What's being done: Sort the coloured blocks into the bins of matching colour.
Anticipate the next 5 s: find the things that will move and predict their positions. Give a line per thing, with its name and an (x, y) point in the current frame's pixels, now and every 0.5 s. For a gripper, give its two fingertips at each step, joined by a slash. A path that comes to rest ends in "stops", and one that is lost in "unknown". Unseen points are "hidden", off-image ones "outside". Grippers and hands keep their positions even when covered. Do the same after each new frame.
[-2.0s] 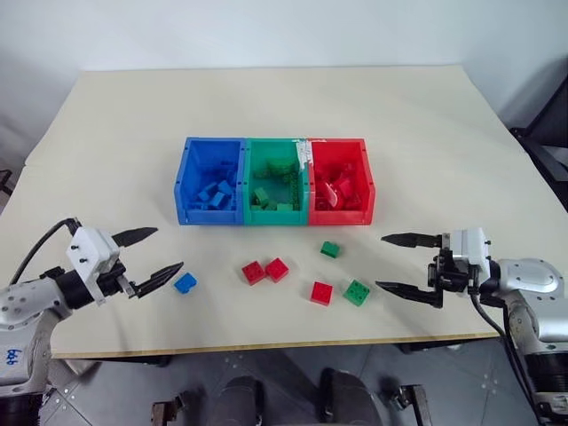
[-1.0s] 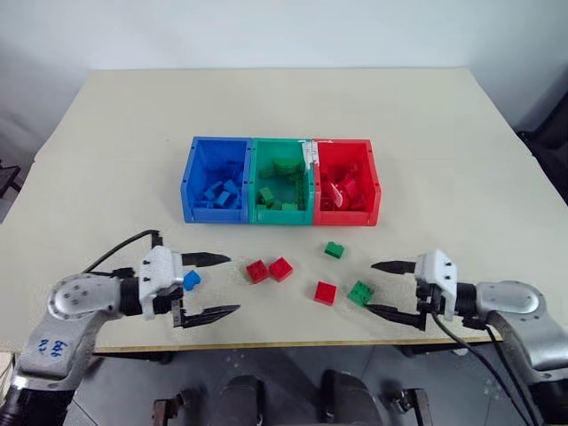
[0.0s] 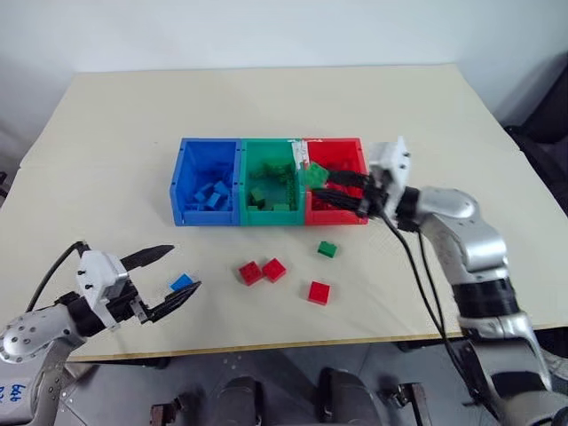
large green block: (315, 175) (280, 179) (273, 178) (270, 180) (268, 181) (260, 182) (264, 181) stops
small green block: (328, 249) (328, 249) (328, 250) (327, 250) (325, 250) (275, 178) (272, 199) stops
red block: (319, 293) (319, 294) (320, 294) (318, 294) (318, 294) (312, 294) (316, 294) (315, 294) (319, 294) (316, 288) (318, 224)
left gripper: (175, 246)/(201, 282) (172, 246)/(201, 280) (193, 249)/(217, 285) (209, 252)/(230, 291) (215, 253)/(234, 294) (172, 249)/(201, 282) (174, 244)/(204, 278) (246, 238)/(260, 282) (239, 257)/(249, 304) (213, 267)/(227, 311) (192, 259)/(213, 299)
right gripper: (323, 176)/(311, 191) (296, 160)/(279, 189) (315, 188)/(298, 219) (323, 217)/(311, 241) (322, 243)/(317, 256) (277, 170)/(270, 185) (292, 161)/(276, 197) (399, 241)/(391, 283) (340, 264)/(338, 306) (318, 278)/(312, 299) (338, 206)/(323, 232)

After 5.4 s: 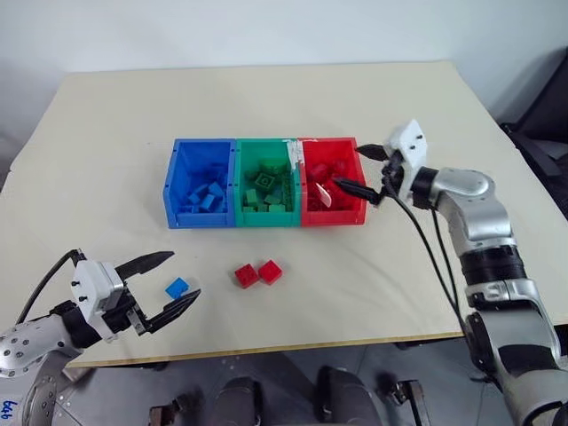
red block: (319, 173) (309, 174) (308, 174) (310, 174) (311, 174) (307, 174) (308, 174) (310, 174) (317, 174) (322, 174) (326, 175)
red block: (270, 272) (267, 272) (270, 270) (275, 268) (280, 266) (309, 220) (327, 190) (334, 185) (340, 185) (345, 185) (349, 186)
red block: (246, 276) (244, 276) (244, 276) (244, 276) (245, 276) (243, 276) (243, 276) (245, 276) (250, 275) (254, 271) (304, 195)
left gripper: (175, 253)/(201, 289) (209, 234)/(229, 275) (203, 241)/(223, 281) (188, 254)/(210, 293) (173, 267)/(196, 305) (167, 254)/(193, 290) (159, 243)/(188, 275) (175, 250)/(202, 280) (232, 261)/(253, 294) (249, 263)/(264, 282) (299, 186)/(314, 203)
right gripper: (354, 149)/(332, 178) (386, 215)/(379, 256) (360, 236)/(359, 272) (318, 246)/(321, 274) (277, 255)/(283, 275) (312, 216)/(312, 246) (339, 197)/(333, 238) (351, 233)/(346, 279) (352, 251)/(351, 302) (363, 265)/(357, 315) (395, 239)/(369, 274)

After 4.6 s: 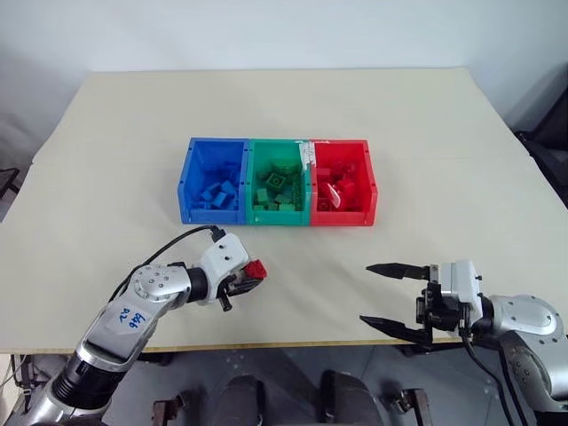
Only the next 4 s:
red block: (255, 271) (316, 176) (344, 172) (330, 167) (338, 169) stops
blue block: hidden hidden hidden (180, 285) (186, 282) (184, 283) (185, 260) (201, 192) (209, 187)
left gripper: (250, 263)/(264, 279) (311, 167)/(327, 185) (343, 153)/(362, 182) (209, 201)/(234, 239) (121, 269)/(145, 304) (167, 268)/(184, 291) (185, 251)/(197, 263) (196, 177)/(215, 192) (204, 163)/(228, 182)
right gripper: (366, 267)/(359, 317) (403, 233)/(372, 263) (414, 231)/(374, 258) (353, 246)/(343, 293) (334, 263)/(341, 315) (334, 264)/(340, 316) (340, 253)/(339, 302) (365, 215)/(344, 257) (375, 204)/(350, 246)

